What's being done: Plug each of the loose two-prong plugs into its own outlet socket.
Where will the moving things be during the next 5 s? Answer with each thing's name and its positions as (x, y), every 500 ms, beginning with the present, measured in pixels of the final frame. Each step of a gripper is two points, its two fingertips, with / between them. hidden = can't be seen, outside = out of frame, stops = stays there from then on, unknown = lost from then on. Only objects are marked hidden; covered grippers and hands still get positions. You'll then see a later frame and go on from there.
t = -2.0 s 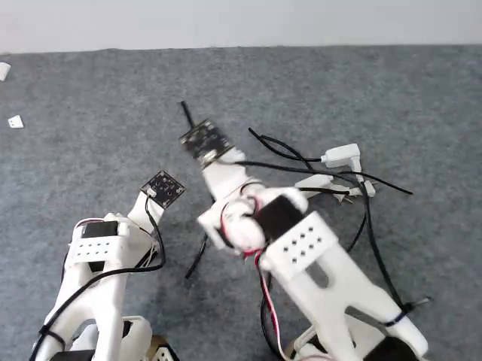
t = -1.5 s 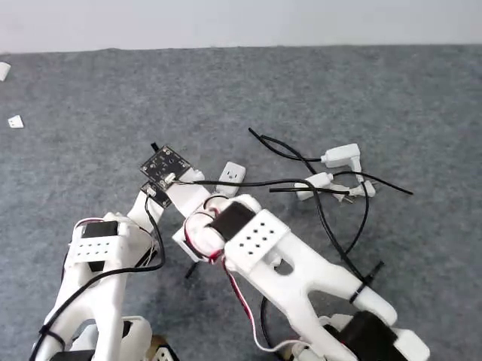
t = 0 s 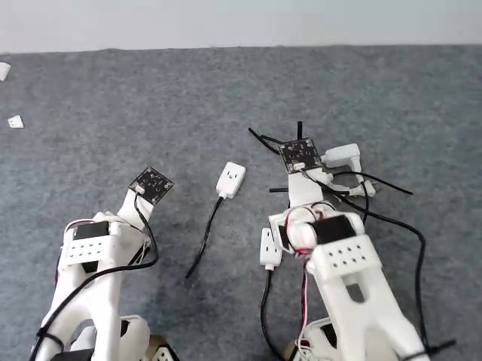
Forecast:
white outlet socket with black cord: (270, 262) (270, 262) (270, 262) (270, 262) (270, 262) (270, 264) (270, 266) (268, 269) (267, 272) (279, 271) (310, 262)
white two-prong plug with black cord: (292, 204) (290, 205) (279, 209) (282, 210) (280, 208) (278, 211) (275, 220) (274, 223) (276, 221) (286, 217) (313, 206)
right gripper: (284, 232)/(296, 232) (276, 231)/(288, 232) (267, 235)/(279, 235) (267, 235)/(279, 235) (267, 235)/(279, 234) (267, 237)/(279, 235) (267, 242)/(278, 239) (266, 246)/(277, 242) (265, 248)/(276, 244) (276, 245)/(288, 241) (304, 236)/(316, 234)

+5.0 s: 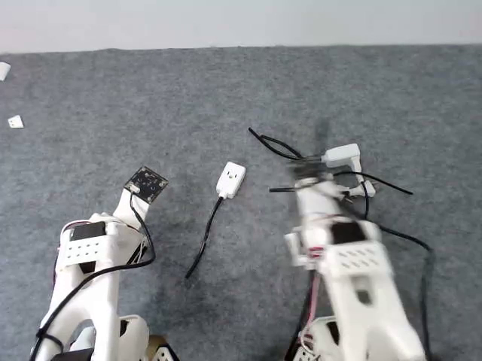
left gripper: (124, 243)/(133, 249) (124, 243)/(133, 249) (123, 242)/(133, 248) (123, 242)/(133, 248) (128, 240)/(138, 245) (157, 228)/(173, 237) (201, 203)/(225, 220) (212, 182)/(237, 198) (211, 174)/(233, 186) (215, 173)/(234, 186) (222, 176)/(241, 189)
right gripper: (304, 236)/(316, 234) outside outside outside outside (401, 253)/(413, 259) (372, 254)/(384, 257) stops

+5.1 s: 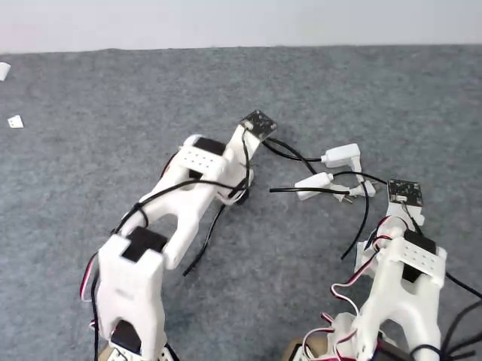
white outlet socket with black cord: (229, 195) (226, 194) (212, 213) (194, 241) (194, 244) (194, 244) (192, 241) (187, 235) (189, 238) (197, 219) (200, 209)
left gripper: (223, 177)/(242, 190) (221, 176)/(241, 188) (207, 195)/(227, 206) (186, 229)/(207, 240) (178, 244)/(202, 256) (160, 267)/(184, 279) (159, 261)/(176, 270) (156, 249)/(163, 254) (159, 237)/(166, 242) (174, 203)/(182, 208) (178, 183)/(199, 190)

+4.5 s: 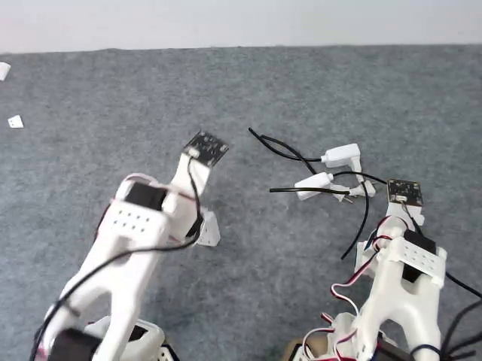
white outlet socket with black cord: (197, 219) (200, 209) (203, 200) (203, 198) (204, 198) (205, 199) (208, 200) (213, 206) (208, 209) (196, 209) (196, 215)
left gripper: (174, 203)/(182, 208) (178, 183)/(199, 190) (183, 163)/(216, 172) (185, 168)/(201, 190) (189, 178)/(186, 212) (208, 185)/(198, 216) (215, 191)/(207, 217) (222, 198)/(215, 220) (210, 200)/(213, 213) (186, 196)/(205, 195) (185, 202)/(207, 200)

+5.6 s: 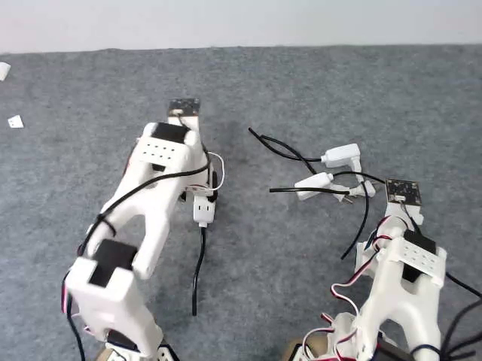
white two-prong plug with black cord: (339, 191) (339, 191) (339, 191) (339, 191) (339, 189) (339, 181) (339, 173) (339, 167) (339, 166) (340, 162) (350, 146)
white outlet socket with black cord: (325, 183) (325, 183) (325, 183) (325, 183) (325, 182) (323, 177) (320, 172) (322, 170) (322, 171) (325, 174) (319, 188)
white outlet socket with black cord: (328, 156) (328, 156) (328, 156) (328, 156) (327, 155) (327, 154) (326, 152) (325, 148) (325, 148) (328, 143) (325, 140)
white two-prong plug with black cord: (319, 176) (319, 176) (319, 176) (319, 176) (318, 176) (317, 175) (316, 174) (316, 171) (316, 170) (315, 178) (312, 188)
left gripper: (185, 196)/(214, 196) (148, 214)/(176, 211) (110, 237)/(136, 229) (108, 239)/(133, 233) stops
right gripper: (371, 255)/(383, 257) (371, 255)/(383, 257) (371, 255)/(383, 257) (371, 217)/(386, 212) (370, 187)/(386, 175) (367, 188)/(377, 175) (364, 188)/(368, 175) (362, 184)/(365, 172) (362, 183)/(365, 171) (362, 180)/(366, 168) (362, 169)/(370, 161)

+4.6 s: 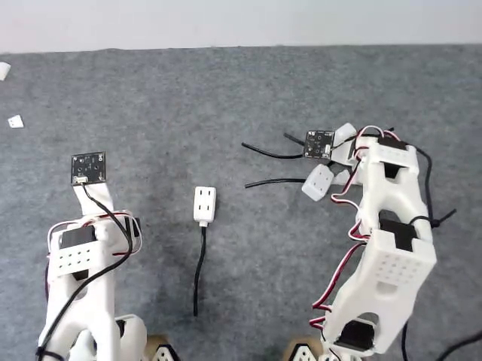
white two-prong plug with black cord: (340, 161) (352, 143) (363, 132) hidden hidden hidden hidden (201, 186) (207, 179) (216, 169) (218, 163)
white outlet socket with black cord: (326, 174) (317, 191) stops
white two-prong plug with black cord: (315, 180) (312, 190) stops
left gripper: (106, 241)/(131, 235) (106, 241)/(131, 235) (108, 243)/(133, 238) (118, 243)/(144, 246) (126, 246)/(150, 256) (132, 250)/(152, 267) (135, 250)/(153, 269) (134, 258)/(152, 276) (131, 259)/(150, 273) (127, 255)/(148, 262) (125, 253)/(147, 257)
right gripper: (362, 179)/(366, 167) (361, 167)/(371, 159) (364, 154)/(376, 154) (285, 162)/(297, 159) (240, 177)/(252, 172) (218, 198)/(228, 192) (208, 213)/(218, 206) (206, 215)/(216, 208) (205, 207)/(215, 202) (203, 195)/(215, 193) (201, 188)/(213, 188)

